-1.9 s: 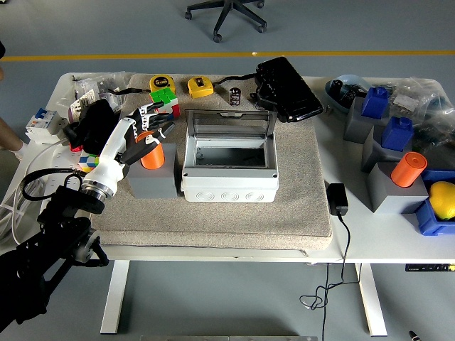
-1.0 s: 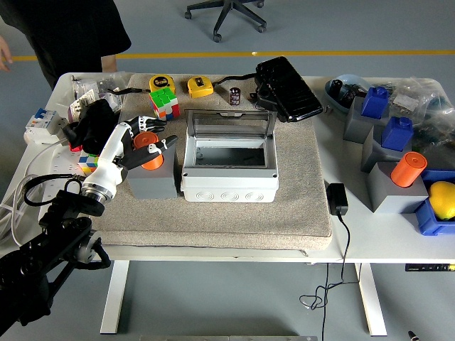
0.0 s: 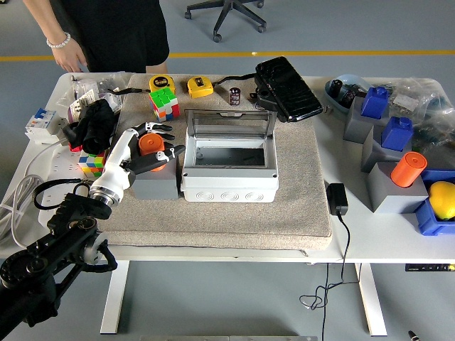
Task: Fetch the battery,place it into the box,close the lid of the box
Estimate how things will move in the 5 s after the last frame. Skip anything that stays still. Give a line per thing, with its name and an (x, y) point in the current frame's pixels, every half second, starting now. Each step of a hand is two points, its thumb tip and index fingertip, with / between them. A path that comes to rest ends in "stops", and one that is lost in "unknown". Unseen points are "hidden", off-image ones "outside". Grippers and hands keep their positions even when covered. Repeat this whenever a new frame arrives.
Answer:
orange cylindrical battery: (153, 153) (151, 153) (154, 153) (166, 140) (198, 140) (228, 150) (235, 162) (239, 157) (240, 155) (233, 156) (225, 156)
white and black robot hand: (184, 147)/(172, 129) (183, 143)/(169, 131) (180, 136)/(168, 136) (198, 132)/(184, 134) (236, 151)/(218, 143) (269, 171)/(251, 145) (286, 177)/(268, 155) (291, 174)/(275, 152) (293, 172)/(277, 150) (292, 169)/(276, 147) (300, 159)/(285, 135)
human hand with bracelet on the left: (86, 65)/(80, 72) (94, 58)/(91, 67) (132, 36)/(128, 45) (130, 50)/(128, 57) (139, 52)/(139, 56) (155, 44)/(156, 48) (149, 52)/(149, 57) stops
human hand with watch on the right: outside (197, 4)/(201, 6) (250, 14)/(252, 19) (241, 35)/(247, 45) (222, 83)/(229, 99) (219, 106)/(224, 123) stops

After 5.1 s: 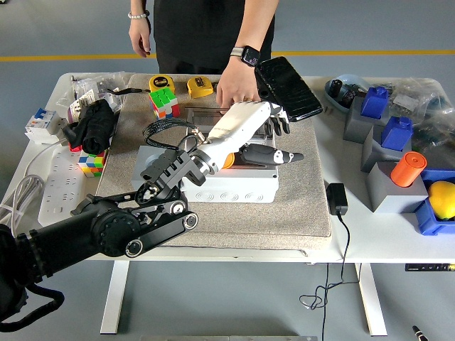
orange cylindrical battery: (223, 156) (223, 156) (223, 156) (239, 156) (247, 162) stops
tinted transparent box lid: (231, 122) (230, 124) (230, 124) (230, 124) (230, 124) (230, 124) (230, 124) (230, 136) (230, 151) stops
white and black robot hand: (303, 156)/(288, 132) (259, 151)/(242, 129) (226, 170)/(210, 148) (259, 183)/(245, 158) (304, 187)/(291, 161) (291, 133)/(279, 102) (259, 134)/(246, 99) (262, 152)/(249, 120) (265, 162)/(252, 132) (243, 131)/(229, 103) (154, 94)/(143, 81)
human hand with bracelet on the left: (148, 50)/(148, 55) (149, 51)/(149, 56) (150, 52)/(150, 57) (150, 52)/(150, 57) (149, 53)/(149, 58) (148, 53)/(148, 58) (149, 52)/(149, 57) (153, 50)/(153, 55) (162, 42)/(164, 46) outside outside
human hand with watch on the right: (219, 106)/(223, 126) (219, 106)/(223, 127) (220, 106)/(223, 129) (220, 106)/(223, 129) (219, 106)/(223, 129) (217, 104)/(221, 127) (212, 102)/(212, 126) (212, 101)/(212, 122) (208, 100)/(210, 118) (191, 95)/(201, 104) outside

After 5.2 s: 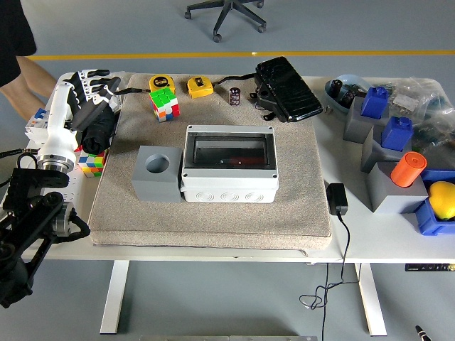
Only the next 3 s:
white and black robot hand: (119, 79)/(109, 72) (100, 79)/(95, 77) (102, 81)/(96, 80) (106, 82)/(101, 81) stops

